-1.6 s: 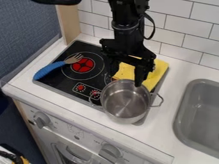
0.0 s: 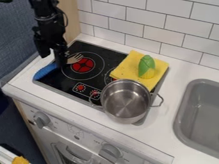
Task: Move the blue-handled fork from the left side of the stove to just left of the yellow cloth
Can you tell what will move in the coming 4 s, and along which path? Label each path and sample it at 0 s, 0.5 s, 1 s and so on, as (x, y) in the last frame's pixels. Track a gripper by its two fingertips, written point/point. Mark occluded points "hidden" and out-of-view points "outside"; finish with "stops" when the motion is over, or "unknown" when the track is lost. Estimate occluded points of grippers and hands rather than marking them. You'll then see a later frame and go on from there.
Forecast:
blue-handled fork: (57, 66) (58, 67) (59, 69) (60, 56) (69, 47) (88, 47) (99, 53) (102, 58) (104, 59)
black robot gripper: (44, 57)/(61, 68) (46, 63)/(60, 73) (48, 70)/(59, 78) (51, 57)/(62, 63) (61, 50)/(73, 53) (81, 51)/(93, 53) (93, 57)/(104, 59) (95, 61)/(107, 64) (93, 55)/(111, 61)

